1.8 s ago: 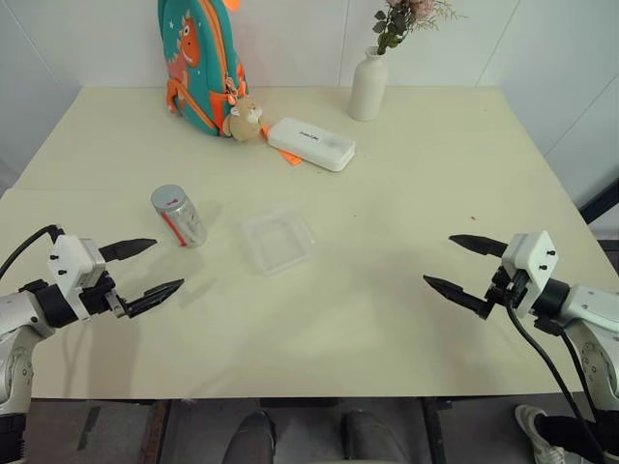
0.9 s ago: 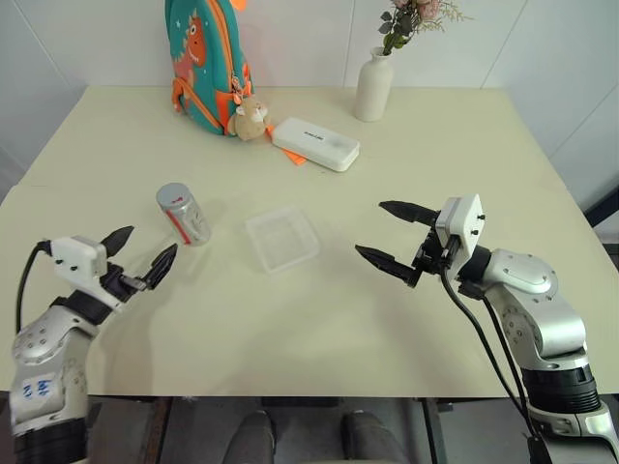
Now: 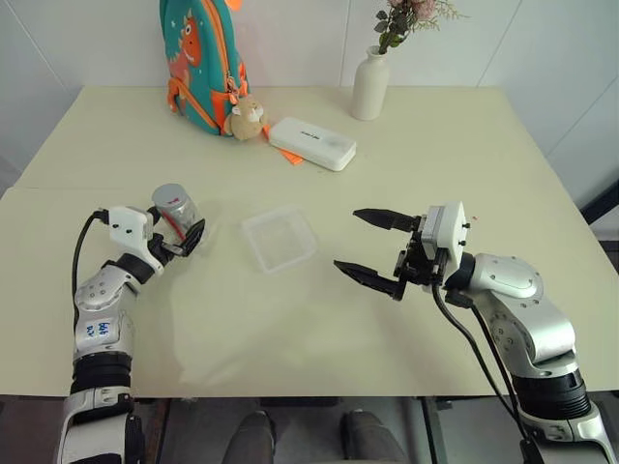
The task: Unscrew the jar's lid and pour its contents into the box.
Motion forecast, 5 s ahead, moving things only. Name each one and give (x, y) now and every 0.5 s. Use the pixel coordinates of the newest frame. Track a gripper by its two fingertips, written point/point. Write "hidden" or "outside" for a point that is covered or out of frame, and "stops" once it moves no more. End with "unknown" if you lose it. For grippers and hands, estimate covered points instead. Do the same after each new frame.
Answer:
silver jar with red stripe: (182, 218) (184, 218) (227, 222) (264, 227) (280, 228) (283, 226) (290, 231) (297, 235) (280, 224) (272, 219) (275, 218)
grey round jar lid: (169, 197) (174, 197) (220, 194) (260, 196) (276, 197) (280, 194) (288, 201) (295, 208) (277, 197) (267, 190) (270, 188)
left gripper: (163, 205)/(205, 218) (174, 200)/(206, 207) (236, 201)/(254, 219) (283, 206)/(293, 229) (300, 208)/(309, 231) (304, 206)/(312, 230) (312, 214)/(318, 239) (320, 222)/(323, 248) (304, 207)/(308, 234) (295, 201)/(301, 227) (299, 200)/(304, 226)
right gripper: (352, 212)/(334, 261) (355, 207)/(333, 253) (334, 173)/(304, 208) (308, 165)/(275, 194) (292, 170)/(260, 198) (280, 175)/(255, 200) (280, 182)/(266, 214) (280, 190)/(276, 227) (283, 169)/(275, 217) (274, 153)/(260, 203) (285, 150)/(268, 198)

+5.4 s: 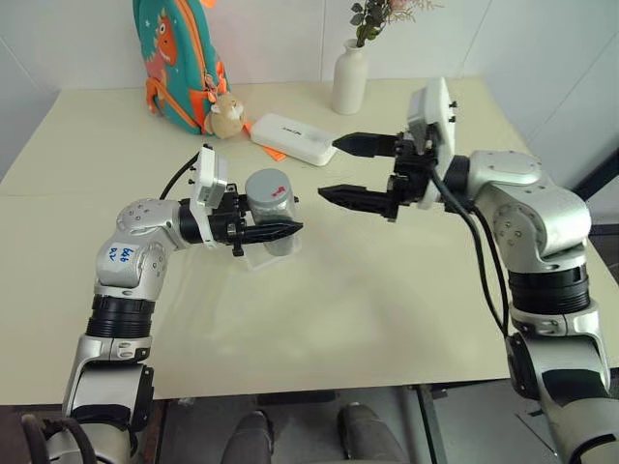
right gripper: (332, 143)/(317, 190) (300, 148)/(286, 195) (261, 150)/(244, 198) (314, 144)/(298, 191) (275, 159)/(259, 206) (257, 155)/(238, 202) (255, 154)/(236, 201) (254, 155)/(236, 201) (253, 156)/(236, 202) (273, 157)/(260, 203) (274, 160)/(264, 207)

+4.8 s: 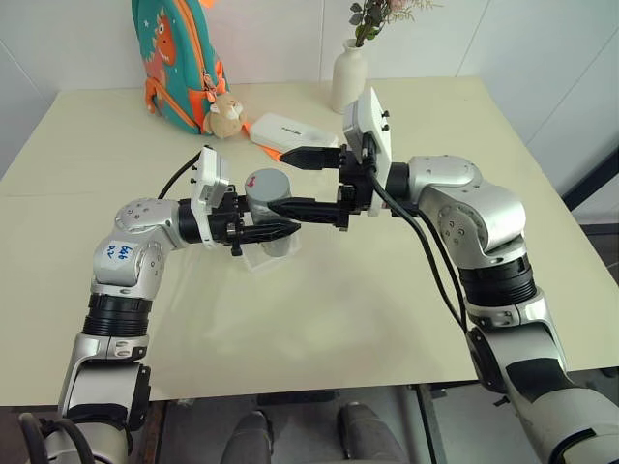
silver jar with red stripe: (272, 218) (272, 218) (271, 218) (261, 212) (226, 187) (209, 169) (218, 164) (225, 173) (221, 160) (233, 156) (236, 162)
grey round jar lid: (267, 187) (267, 187) (265, 177) (288, 151) (413, 214) (434, 257) (439, 268) stops
left gripper: (295, 201)/(301, 226) (295, 201)/(301, 227) (293, 201)/(299, 226) (283, 196)/(290, 220) (243, 173)/(257, 192) (223, 153)/(240, 169) (228, 151)/(245, 169) (237, 163)/(250, 187) (232, 171)/(240, 147) (245, 171)/(258, 145) (249, 176)/(262, 152)
right gripper: (279, 158)/(267, 204) (267, 163)/(258, 209) (259, 157)/(248, 193) (277, 138)/(265, 160) (413, 203)/(392, 218) (449, 232)/(416, 248) (370, 192)/(349, 230) (338, 204)/(323, 247) (338, 204)/(322, 245) (339, 195)/(318, 232) (342, 189)/(320, 224)

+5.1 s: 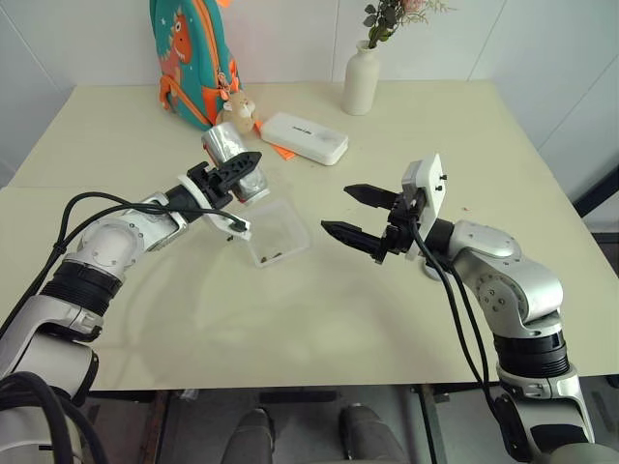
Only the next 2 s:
silver jar with red stripe: (236, 163) (184, 173) (172, 185) (161, 193) (154, 197)
left gripper: (249, 177)/(261, 154) (172, 161)/(200, 169) (159, 181)/(191, 189) (144, 201)/(180, 210) (129, 219)/(167, 232)
right gripper: (343, 188)/(320, 222) (360, 193)/(339, 230) (363, 200)/(343, 239) (363, 206)/(344, 245) (364, 211)/(344, 249)

